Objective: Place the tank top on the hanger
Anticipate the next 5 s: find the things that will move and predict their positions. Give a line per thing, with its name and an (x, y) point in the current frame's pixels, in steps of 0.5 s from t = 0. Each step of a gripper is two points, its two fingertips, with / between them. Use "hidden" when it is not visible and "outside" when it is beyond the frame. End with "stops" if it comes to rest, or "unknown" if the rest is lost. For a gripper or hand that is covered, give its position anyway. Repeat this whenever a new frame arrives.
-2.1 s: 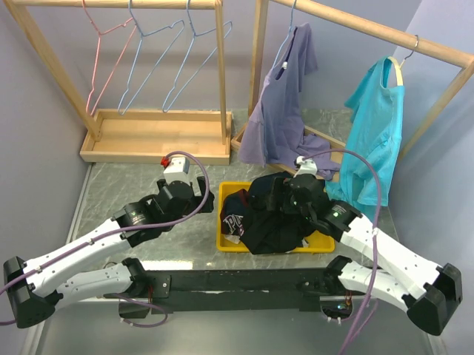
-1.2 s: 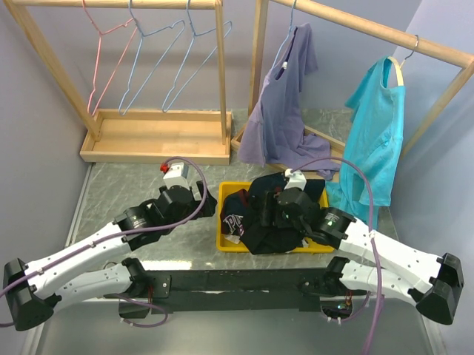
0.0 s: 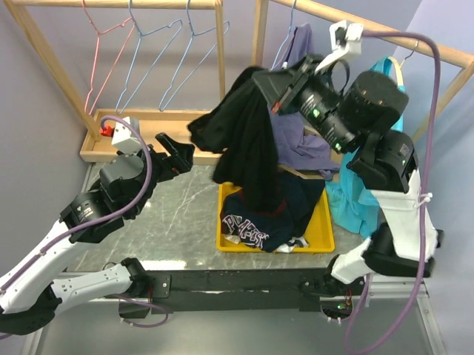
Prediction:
black tank top: (243, 137) (237, 208) (238, 212) (238, 212) (238, 211) (238, 210) (238, 211) (237, 211) (225, 183) (211, 132) (208, 171)
robot's left gripper: (165, 154)/(191, 146) (170, 193)/(194, 186) (185, 201)/(201, 194) (189, 202)/(200, 197) (200, 194)/(200, 194) (235, 184)/(235, 184) (216, 194)/(216, 194) (200, 204)/(200, 204) (177, 149)/(177, 149) (134, 66)/(134, 66) (169, 117)/(169, 117)
robot's right gripper: (254, 77)/(254, 77) (270, 231)/(274, 230) (259, 205)/(272, 203) (232, 192)/(246, 188) (237, 189)/(251, 185) (262, 182)/(276, 182) (252, 202)/(265, 200) (248, 208)/(252, 207) (259, 139)/(259, 139) (278, 49)/(278, 49) (268, 117)/(268, 117)

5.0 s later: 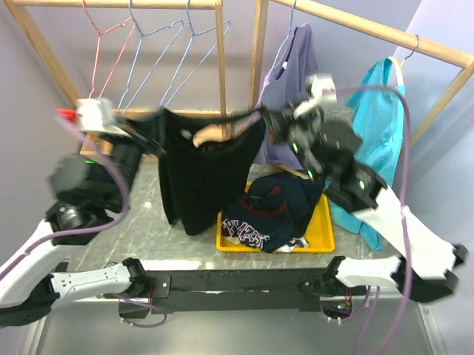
black tank top: (207, 169) (228, 209) (233, 219) (233, 219) (233, 219) (224, 204) (193, 122) (218, 169) (232, 201) stops
robot's left gripper: (163, 111)/(163, 111) (233, 233)/(233, 233) (231, 235)/(245, 249) (235, 187)/(252, 192) (245, 190)/(253, 193) (220, 155)/(220, 155) (123, 63)/(123, 63) (171, 128)/(171, 128) (202, 203)/(202, 203) (199, 188)/(216, 188) (153, 93)/(182, 89)
robot's right gripper: (266, 110)/(266, 110) (289, 200)/(289, 200) (293, 212)/(293, 212) (292, 213)/(292, 213) (293, 213)/(293, 213) (278, 175)/(278, 175) (249, 39)/(249, 39) (254, 130)/(254, 130) (271, 212)/(272, 212) (264, 205)/(275, 205) (258, 198)/(274, 198)

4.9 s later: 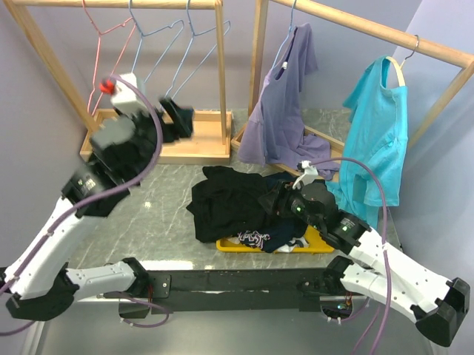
light blue wire hanger: (193, 56) (194, 56) (194, 55) (195, 55) (194, 53) (188, 43) (193, 93) (199, 146) (194, 169) (210, 195) (208, 209)
robot's left gripper: (163, 113)/(191, 109) (149, 63)/(171, 63) (170, 66)/(187, 70) (180, 69)/(189, 72) (189, 68)/(189, 68) (185, 58)/(185, 58) (178, 83)/(178, 83) (190, 164)/(190, 164) (182, 186)/(182, 186) (197, 208)/(197, 208) (192, 221)/(192, 221)
robot's right gripper: (259, 198)/(274, 198) (256, 195)/(272, 195) (255, 196)/(270, 195) (255, 196)/(270, 195) (255, 196)/(270, 195) (253, 195)/(269, 194) (252, 197)/(268, 196) (250, 211)/(264, 208) (258, 213)/(263, 212) (273, 221)/(273, 221) (275, 231)/(275, 231)

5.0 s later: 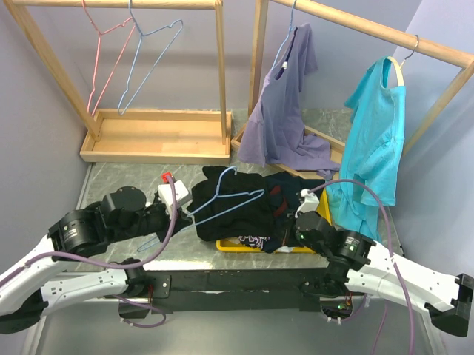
light blue wire hanger: (208, 209) (213, 220) (215, 222) (217, 221) (227, 215) (243, 204) (255, 202) (260, 204) stops
robot's left gripper: (192, 221)/(192, 221) (196, 231)/(196, 231) (198, 234)/(198, 234) (199, 233)/(199, 233) (209, 230)/(209, 230) (232, 216)/(232, 216) (244, 211)/(244, 211) (247, 212)/(247, 212) (247, 214)/(247, 214) (248, 211)/(252, 216) (224, 193)/(238, 198)
robot's right gripper: (275, 231)/(275, 231) (281, 218)/(281, 218) (283, 208)/(283, 208) (276, 198)/(276, 198) (268, 191)/(268, 191) (276, 194)/(276, 194) (272, 202)/(285, 201) (257, 193)/(273, 189) (256, 183)/(270, 181) (266, 184)/(266, 184) (269, 183)/(271, 183)

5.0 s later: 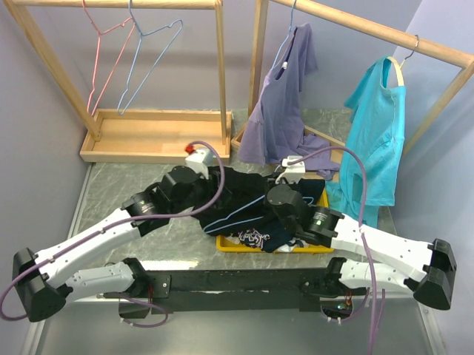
black tank top: (234, 200) (233, 200) (233, 200) (233, 200) (232, 199) (229, 196) stops
light blue wire hanger: (262, 205) (263, 201) (264, 198) (266, 194) (265, 189) (262, 181) (250, 175) (246, 172) (246, 170) (247, 169) (243, 163)
robot's left gripper: (217, 190)/(231, 193) (198, 190)/(209, 189) (208, 197)/(216, 196) (211, 199)/(211, 198) (205, 201)/(205, 201) (211, 184)/(211, 184) (212, 169)/(222, 169) (189, 167)/(205, 171) (199, 179)/(210, 187) (207, 190)/(216, 198) (211, 193)/(211, 193)
robot's right gripper: (268, 182)/(270, 182) (271, 177)/(274, 177) (273, 176)/(276, 176) (278, 174)/(280, 174) (280, 167)/(283, 168) (273, 158)/(275, 159) (257, 148)/(259, 149) (252, 148)/(254, 148) (253, 146)/(256, 146) (253, 144)/(256, 144) (250, 143)/(253, 143)

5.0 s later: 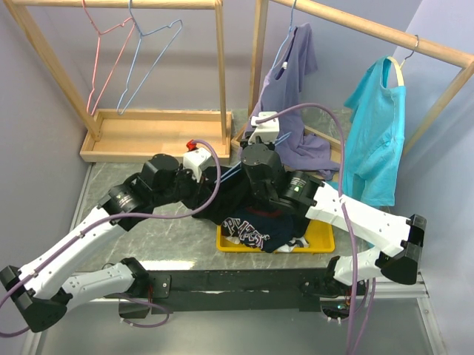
black tank top: (227, 192) (227, 188) (225, 180) (211, 169) (201, 163) (191, 158) (182, 156) (175, 157) (175, 165) (185, 173) (188, 144)
light blue wire hanger: (243, 162) (236, 155) (224, 142) (205, 124) (188, 108) (176, 97) (163, 90) (150, 86) (152, 92) (176, 96) (162, 59)
robot's left gripper: (211, 192)/(211, 192) (205, 190)/(205, 190) (195, 189)/(195, 190) (169, 176)/(170, 176) (151, 160)/(151, 160) (143, 155)/(144, 155) (127, 151)/(127, 151) (116, 149)/(116, 149) (134, 153)/(134, 153) (160, 141)/(160, 141) (154, 99)/(154, 99)
robot's right gripper: (250, 142)/(253, 142) (232, 146)/(253, 141) (243, 155)/(257, 150) (217, 164)/(228, 158) (200, 146)/(212, 138) (184, 161)/(196, 151) (196, 144)/(196, 144) (206, 106)/(206, 106) (205, 146)/(216, 141) (226, 148)/(239, 143) (242, 155)/(256, 149)

